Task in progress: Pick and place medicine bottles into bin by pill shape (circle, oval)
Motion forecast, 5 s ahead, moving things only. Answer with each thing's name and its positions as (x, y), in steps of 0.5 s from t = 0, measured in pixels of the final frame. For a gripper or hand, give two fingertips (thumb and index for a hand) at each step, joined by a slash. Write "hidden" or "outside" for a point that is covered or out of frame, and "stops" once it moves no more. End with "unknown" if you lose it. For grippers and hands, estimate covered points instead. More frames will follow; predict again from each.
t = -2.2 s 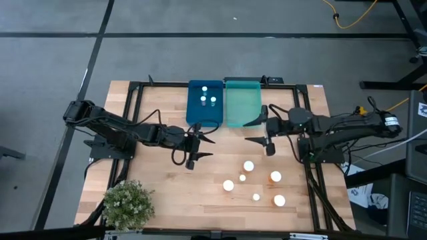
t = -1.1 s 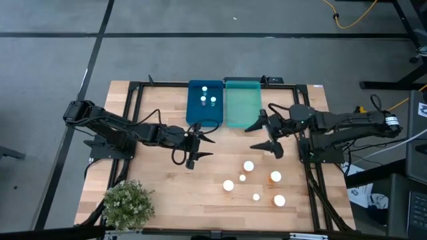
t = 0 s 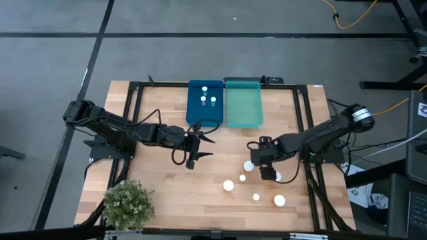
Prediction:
amber pill bottle with white cap: (248, 167) hidden hidden hidden hidden hidden hidden hidden hidden (240, 99) (240, 99)
robot's right gripper: (259, 169)/(258, 155) (248, 173)/(246, 159) (246, 173)/(244, 160) (245, 155)/(245, 146) (240, 106)/(244, 99) (238, 96)/(243, 91) (237, 99)/(243, 93) (242, 100)/(248, 94) (263, 147)/(266, 139) (283, 169)/(286, 160) (281, 172)/(284, 161)

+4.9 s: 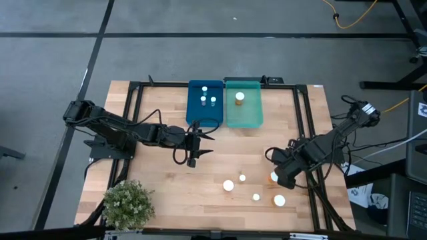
human hand: outside outside outside outside (77, 25)/(82, 29) (49, 67)/(54, 70) outside outside outside outside outside
robot's right gripper: (281, 172)/(284, 162) (283, 180)/(289, 167) (283, 182)/(288, 169) (290, 184)/(294, 172) (279, 186)/(282, 174) (271, 181)/(272, 169) (269, 180)/(271, 168) (269, 175)/(270, 168) (268, 175)/(269, 168) (278, 169)/(279, 163) (301, 166)/(306, 159)

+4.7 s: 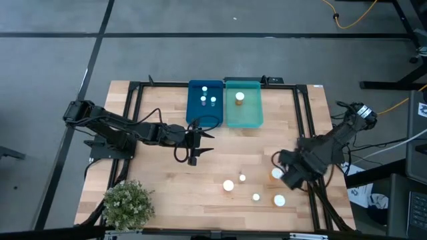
amber pill bottle with white cap: (276, 174) (276, 174) (276, 174) (276, 174) (276, 174) hidden hidden hidden (260, 122) hidden hidden
robot's right gripper: (293, 164)/(295, 159) (301, 168)/(308, 159) (294, 176)/(302, 165) (283, 182)/(286, 169) (276, 180)/(279, 167) (274, 180)/(277, 166) (274, 179)/(276, 166) (274, 177)/(275, 168) (263, 135)/(267, 126) (248, 106)/(253, 99) (247, 107)/(252, 101)

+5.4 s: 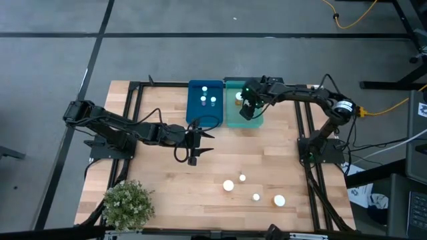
human hand: outside outside outside outside outside outside outside outside outside (5, 65)/(13, 63) (59, 1)/(66, 1)
robot's right gripper: (245, 109)/(251, 102) (247, 106)/(254, 99) (265, 143)/(269, 132) (290, 187)/(295, 176) (285, 200)/(289, 189) (281, 204)/(285, 193) (273, 207)/(276, 195) (268, 203)/(270, 190) (269, 197)/(269, 189) (266, 164)/(266, 155) (253, 124)/(254, 116)

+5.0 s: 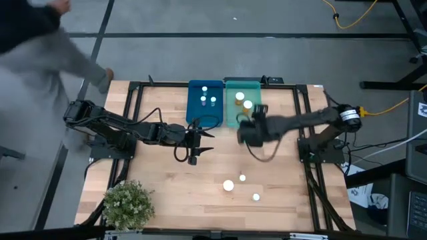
robot's right gripper: (253, 124)/(254, 116) (251, 97)/(254, 90) (250, 98)/(253, 92) (251, 97)/(255, 90) (249, 96)/(253, 90) (247, 97)/(251, 91) (246, 97)/(252, 89) (247, 101)/(253, 93) (260, 135)/(265, 124) (279, 162)/(285, 151) (275, 171)/(281, 161)

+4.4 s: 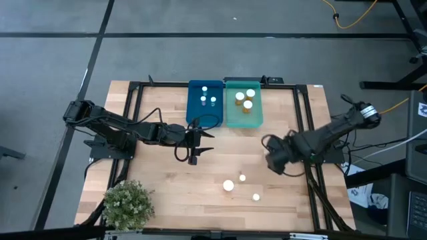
robot's left gripper: (214, 137)/(214, 147) (214, 137)/(214, 147) (214, 137)/(214, 147) (214, 137)/(214, 147) (214, 137)/(214, 147) (214, 137)/(214, 147) (214, 137)/(214, 147) (214, 137)/(214, 147) (214, 137)/(214, 147) (214, 138)/(214, 147) (206, 133)/(207, 143)
robot's right gripper: (276, 158)/(282, 148) (277, 170)/(282, 160) (269, 196)/(269, 185) (269, 202)/(269, 189) (269, 206)/(267, 192) (260, 204)/(258, 191) (257, 206)/(254, 193) (255, 204)/(253, 192) (255, 201)/(254, 195) (254, 187)/(253, 181) (240, 147)/(240, 141)

